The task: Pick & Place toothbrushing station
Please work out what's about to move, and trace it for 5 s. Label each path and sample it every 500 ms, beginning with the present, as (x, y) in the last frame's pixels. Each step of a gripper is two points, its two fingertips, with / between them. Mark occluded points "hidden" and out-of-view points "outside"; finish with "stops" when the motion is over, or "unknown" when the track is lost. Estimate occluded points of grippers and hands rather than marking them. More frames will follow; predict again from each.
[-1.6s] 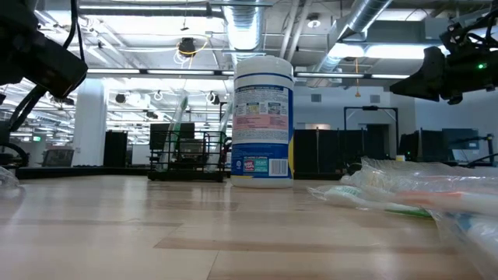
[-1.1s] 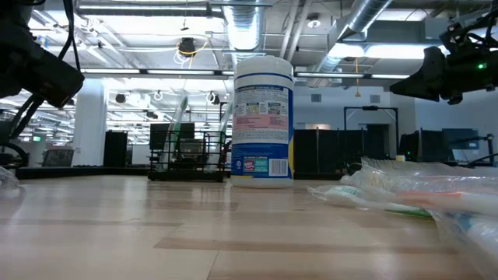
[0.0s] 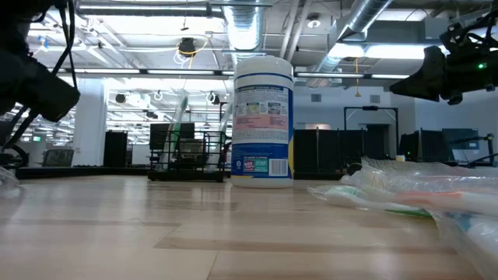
wrapped purple toothbrush: (3, 181) (3, 181) (3, 181) (13, 171) (35, 149) (75, 123) (115, 97) (142, 75) (153, 71) (164, 77) (177, 82)
robot's left gripper: outside outside outside outside (53, 147)/(53, 147) (125, 106)/(125, 105) (147, 72)/(147, 72) (156, 44)/(156, 44) (164, 42)/(164, 42) (171, 47)/(171, 47) (180, 55)/(181, 55)

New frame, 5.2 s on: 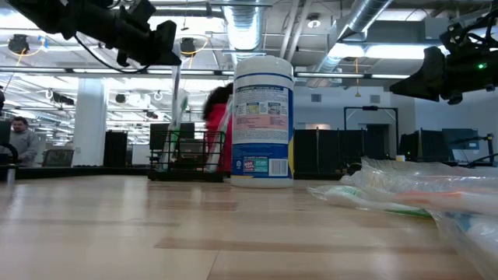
wrapped purple toothbrush: (176, 90) (172, 102) (166, 114) (166, 122) (170, 131) (170, 133) (169, 132) (167, 131) (168, 131) (172, 132) (174, 132)
robot's left gripper: (179, 62)/(179, 62) (175, 68)/(175, 68) (168, 83)/(169, 83) (168, 89)/(169, 89) (174, 108)/(174, 108) (174, 111)/(175, 111) (171, 109)/(175, 109) (168, 103)/(175, 103) (166, 79)/(175, 77) (174, 68)/(182, 64) (181, 57)/(186, 52)
robot's right gripper: (389, 90)/(392, 92) (389, 90)/(392, 92) (389, 90)/(392, 92) (389, 90)/(392, 92) (389, 90)/(392, 92) (389, 90)/(392, 92) (389, 90)/(392, 92) (389, 90)/(392, 92) (389, 90)/(392, 92) (387, 89)/(389, 90) (390, 114)/(392, 116)

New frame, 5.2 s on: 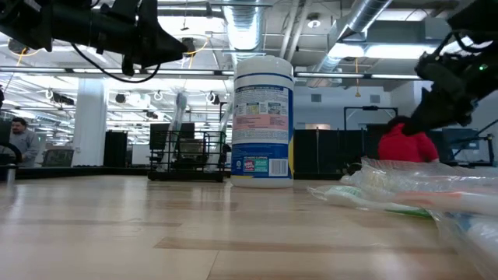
wrapped blue toothbrush: hidden hidden hidden hidden hidden hidden (395, 133) (371, 97) (345, 52) (321, 36) (305, 21)
robot's left gripper: (183, 55)/(187, 49) (183, 54)/(187, 49) (183, 54)/(187, 49) (183, 54)/(187, 49) (183, 54)/(187, 49) (183, 54)/(187, 49) (183, 54)/(187, 49) (183, 54)/(188, 48) (186, 50)/(189, 43) (193, 27)/(194, 17) (230, 16)/(230, 5)
robot's right gripper: (400, 135)/(402, 136) (408, 162)/(412, 163) (406, 174)/(413, 175) (404, 185)/(411, 185) (405, 187)/(406, 187) (386, 167)/(386, 167) (357, 129)/(357, 129) (335, 83)/(335, 83) (319, 28)/(319, 28) (302, 4)/(302, 4) outside

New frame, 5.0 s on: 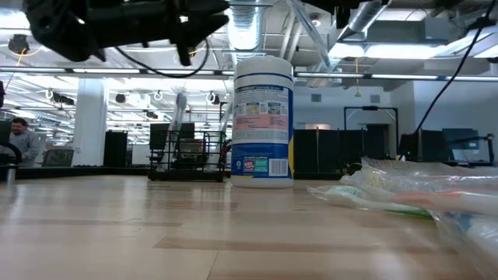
wrapped blue toothbrush: (305, 21) (303, 16) (305, 17) (307, 17) (308, 16) (293, 16) (260, 22) (215, 35) (202, 53) (193, 64) (179, 72)
robot's left gripper: (230, 16)/(230, 5) (267, 10)/outside (280, 3)/outside (292, 4)/outside outside outside outside (213, 14)/(213, 14) (201, 37)/(201, 37) (194, 48)/(194, 48) (172, 52)/(172, 52)

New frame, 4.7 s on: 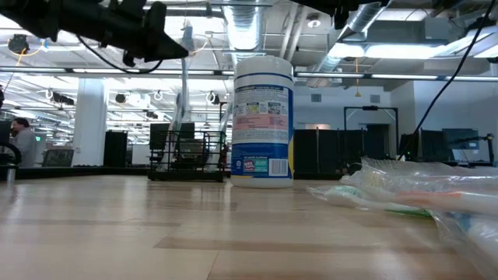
wrapped blue toothbrush: (185, 71) (174, 72) (165, 76) (160, 88) (156, 100) (158, 110) (162, 120) (160, 126) stops
robot's left gripper: (186, 54)/(186, 54) (168, 54)/(168, 54) (166, 56)/(166, 56) (161, 71)/(162, 71) (157, 81)/(157, 81) (158, 91)/(159, 91) (163, 104)/(164, 104) (160, 110)/(162, 110) (158, 111)/(161, 111) (157, 104)/(161, 103) (154, 101)/(158, 101)

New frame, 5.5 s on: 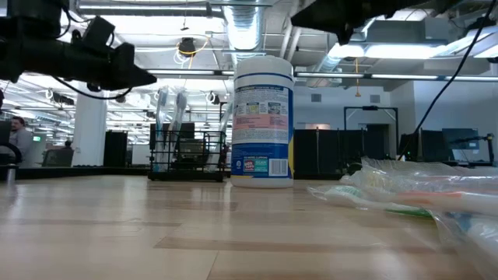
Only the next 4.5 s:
robot's left gripper: (153, 81)/(156, 80) (158, 56)/(160, 54) (172, 39)/(174, 37) (189, 36)/(191, 34) stops
robot's right gripper: (291, 23)/(291, 23) (309, 74)/(309, 74) (337, 118)/(338, 118) (351, 136)/(356, 137) (358, 148)/(366, 149) (361, 177)/(371, 174) (364, 180)/(373, 178) (366, 181)/(372, 180) (366, 181)/(370, 180) (361, 194)/(363, 193)

